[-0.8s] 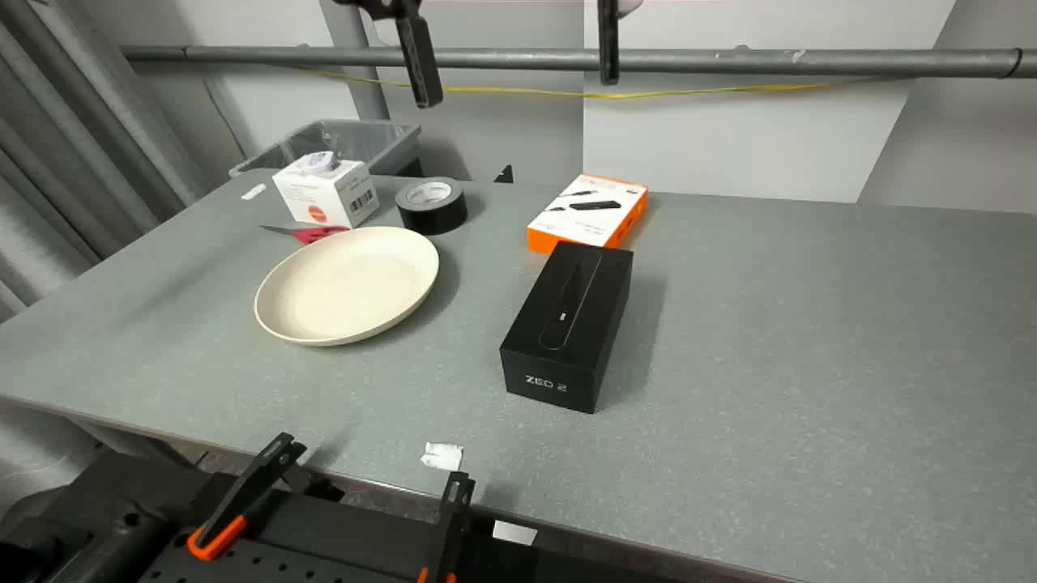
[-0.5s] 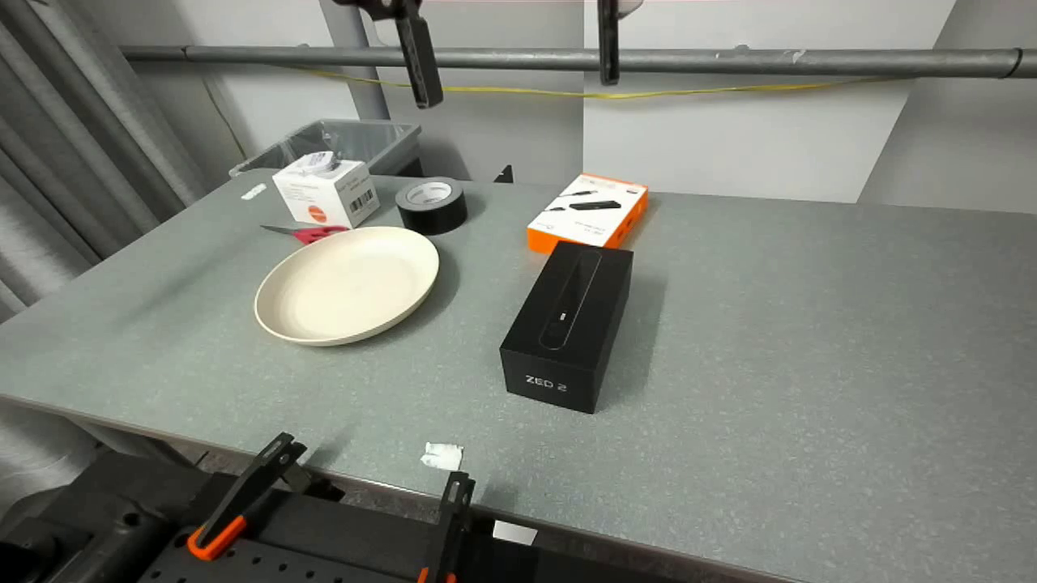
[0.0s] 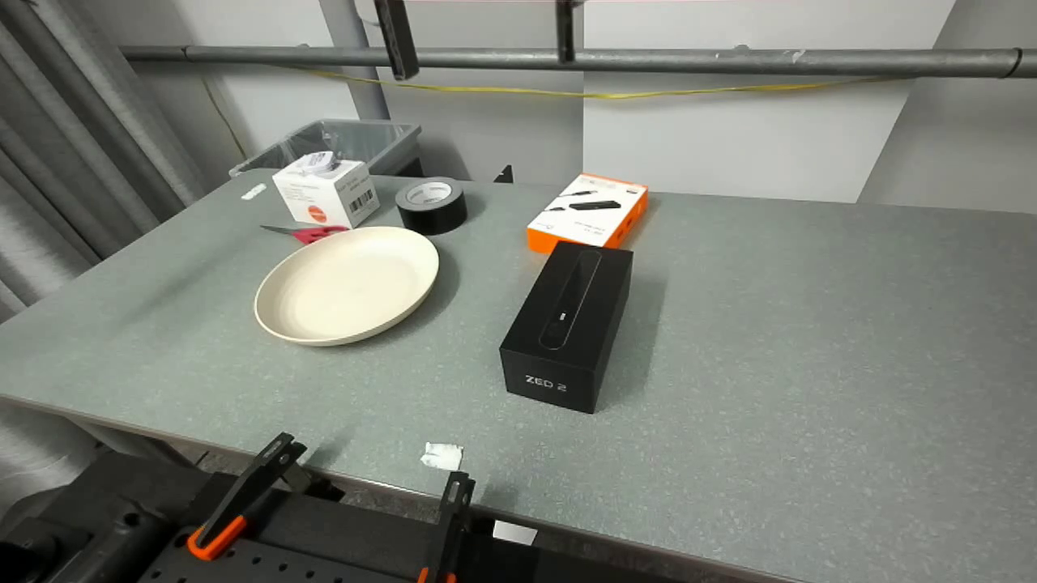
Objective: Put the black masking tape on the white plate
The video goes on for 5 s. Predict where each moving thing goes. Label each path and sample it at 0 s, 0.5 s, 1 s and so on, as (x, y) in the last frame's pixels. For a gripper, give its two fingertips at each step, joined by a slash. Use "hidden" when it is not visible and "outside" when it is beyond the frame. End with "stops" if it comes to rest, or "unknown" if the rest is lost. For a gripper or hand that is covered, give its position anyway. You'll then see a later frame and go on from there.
black tape roll: (431, 206) (431, 206) (431, 206) (431, 206) (431, 206) (431, 206) (431, 206) (431, 206) (433, 202) (423, 175) (394, 191)
robot gripper: (407, 78)/(565, 62) (346, 50)/(450, 48) (343, 44)/(447, 42) (364, 70)/(445, 80) (410, 126)/(467, 136) (413, 140)/(468, 151) (416, 160)/(469, 170) (423, 192)/(470, 199) (440, 194)/(464, 198) (439, 166)/(451, 167) (414, 180)/(428, 183)

